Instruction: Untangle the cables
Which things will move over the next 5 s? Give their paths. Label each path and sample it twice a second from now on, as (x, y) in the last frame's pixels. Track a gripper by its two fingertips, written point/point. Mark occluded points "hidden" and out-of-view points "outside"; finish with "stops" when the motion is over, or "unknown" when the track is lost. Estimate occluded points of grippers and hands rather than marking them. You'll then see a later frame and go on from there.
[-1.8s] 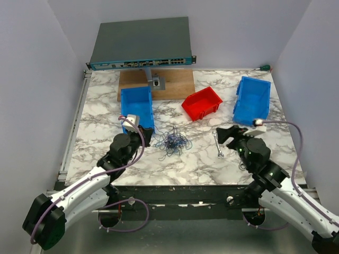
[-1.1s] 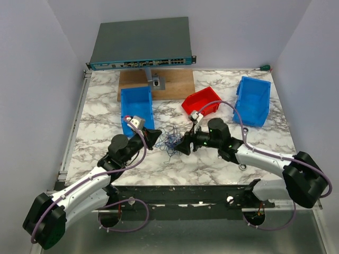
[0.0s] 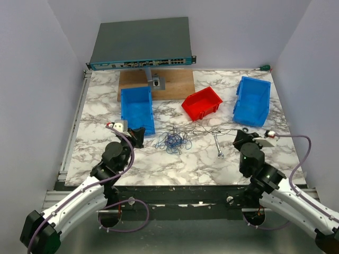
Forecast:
thin black cable: (189, 131) (199, 127) (220, 122) (244, 118) (232, 105) (243, 101) (248, 104) stops
robot's left gripper: (143, 127)/(143, 127) (143, 129)/(144, 129) (127, 129)/(127, 129) (137, 128)/(137, 128) (150, 130)/(150, 130) (149, 129)/(150, 129) (152, 130)/(152, 130) (158, 134)/(159, 134) (160, 135)/(160, 135) (152, 129)/(161, 138) (145, 127)/(159, 137)
robot's right gripper: (241, 130)/(241, 130) (244, 129)/(244, 129) (272, 126)/(272, 126) (260, 117)/(260, 117) (255, 95)/(255, 95) (266, 84)/(266, 84) (237, 82)/(256, 88) (175, 135)/(181, 119) (167, 147)/(169, 138) (174, 130)/(175, 130) (219, 97)/(219, 97)

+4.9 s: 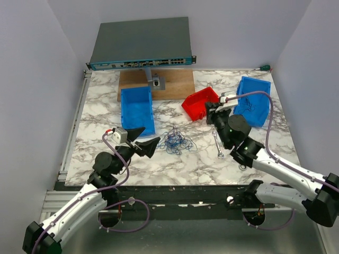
thin blue cable: (175, 142) (175, 142) (176, 142) (176, 143) (175, 143) (175, 143) (175, 143) (168, 141) (156, 136) (144, 132) (147, 133)
thin purple cable: (176, 142) (177, 142) (177, 142) (177, 142) (177, 142) (177, 143) (179, 143) (185, 141) (194, 137) (202, 133) (230, 141)
thin black cable: (174, 138) (174, 138) (174, 138) (174, 138) (174, 138) (174, 139) (175, 139) (169, 137) (159, 133) (150, 129) (153, 126)
robot's left gripper: (145, 127)/(159, 137) (147, 128)/(162, 137) (151, 129)/(166, 137) (159, 129)/(172, 136) (162, 131)/(175, 137) (163, 134)/(176, 139) (164, 135)/(177, 141) (171, 139)/(176, 141) (165, 136)/(165, 136) (136, 129)/(136, 129) (138, 129)/(138, 129)
robot's right gripper: (207, 101)/(208, 101) (249, 88)/(249, 89) (248, 75)/(265, 84) (200, 103)/(214, 102) (189, 133)/(197, 127) (184, 141)/(190, 137) (189, 142)/(189, 142) (197, 134)/(197, 134) (234, 127)/(234, 127) (249, 136)/(249, 136) (246, 132)/(246, 132)

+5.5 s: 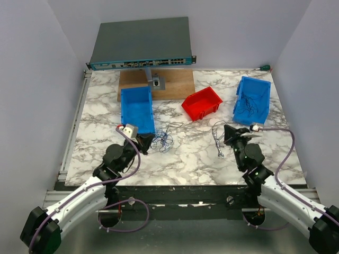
thin blue cable: (160, 140) (163, 140) (165, 141) (166, 142) (168, 142) (169, 143) (171, 144) (172, 145) stops
thin purple cable: (218, 133) (208, 105) (204, 101) (204, 107) stops
thin black cable: (167, 133) (166, 136) (171, 136) (174, 135) (175, 135) (176, 135) (179, 138) (181, 139) (181, 140) stops
robot's left gripper: (154, 133)/(154, 133) (156, 133)/(156, 134) (160, 135)/(160, 135) (160, 135)/(161, 136) (161, 135)/(161, 135) (162, 136)/(163, 136) (165, 137)/(165, 137) (167, 138)/(167, 139) (168, 138)/(168, 139) stops
robot's right gripper: (226, 125)/(226, 125) (215, 88)/(215, 88) (207, 86)/(207, 86) (214, 84)/(214, 84) (213, 86)/(217, 90) (202, 94)/(215, 99) (192, 136)/(201, 133) (193, 135)/(201, 131) (191, 136)/(198, 132) (199, 133)/(207, 128) (197, 135)/(206, 131)

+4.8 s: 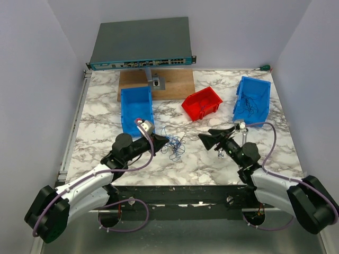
thin blue cable: (174, 146) (176, 148) (176, 148) (180, 146) (185, 143) (193, 141) (176, 144) (166, 142) (162, 133) (147, 139) (154, 142)
thin black cable: (183, 140) (180, 144) (180, 145) (185, 142) (193, 136) (201, 130) (179, 133) (167, 130) (185, 122) (224, 122) (228, 104)
robot's left gripper: (169, 139)/(169, 139) (171, 141)/(172, 141) (172, 141)/(172, 141) (172, 141)/(172, 142) (170, 138)/(170, 138) (161, 130)/(172, 140) (161, 130)/(173, 142) (165, 134)/(166, 134) (150, 126)/(150, 126) (132, 129)/(133, 129) (149, 130)/(150, 131)
robot's right gripper: (199, 134)/(208, 130) (191, 134)/(199, 131) (189, 139)/(192, 137) (185, 141)/(187, 139) (198, 130)/(198, 130) (207, 118)/(207, 118) (180, 114)/(180, 114) (182, 114)/(182, 114) (241, 113)/(241, 113) (262, 117)/(263, 118) (241, 110)/(241, 110)

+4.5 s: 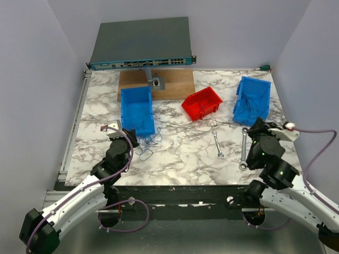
thin blue cable: (146, 139) (154, 142) (161, 144) (166, 146) stops
thin black cable: (224, 123) (228, 105) (232, 87) (239, 70) (242, 63) (246, 57) (249, 67) (249, 81) (249, 96) (265, 60) (253, 64)
robot's left gripper: (134, 129)/(134, 129) (148, 130)/(149, 130) (164, 138)/(164, 138) (166, 139)/(166, 139) stops
robot's right gripper: (261, 117)/(261, 117) (241, 111)/(241, 111) (247, 79)/(247, 79) (266, 53)/(266, 54) (271, 41)/(271, 41) (278, 32)/(278, 32) (281, 53)/(282, 53) (278, 78)/(278, 78) (270, 96)/(270, 97) (301, 45)/(302, 45) (278, 55)/(278, 55)

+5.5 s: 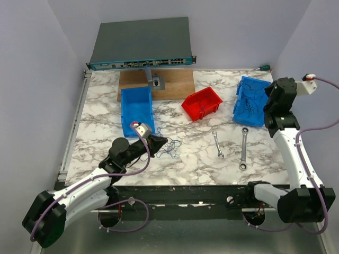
thin blue cable: (167, 146) (167, 146) (167, 146) (167, 147) (167, 148) (167, 148) (166, 146) (164, 142) (162, 138) (158, 137) (158, 138)
thin black cable: (251, 89) (253, 93) (252, 103) stops
robot's left gripper: (167, 139)/(168, 139) (167, 139)/(168, 139) (168, 139)/(168, 139) (168, 139)/(168, 139) (168, 139)/(168, 139) (168, 139)/(168, 139) (169, 140)/(169, 140) (170, 141)/(170, 141) (158, 132)/(158, 132) (133, 128)/(134, 128) (121, 130)/(122, 129)
robot's right gripper: (277, 83)/(277, 83) (279, 95)/(279, 95) (263, 107)/(263, 107) (255, 90)/(265, 102) (204, 113)/(215, 112) (180, 151)/(184, 143) (180, 149)/(183, 144) (180, 147)/(182, 143) (196, 130)/(196, 130) (237, 130)/(237, 130) (245, 134)/(245, 134)

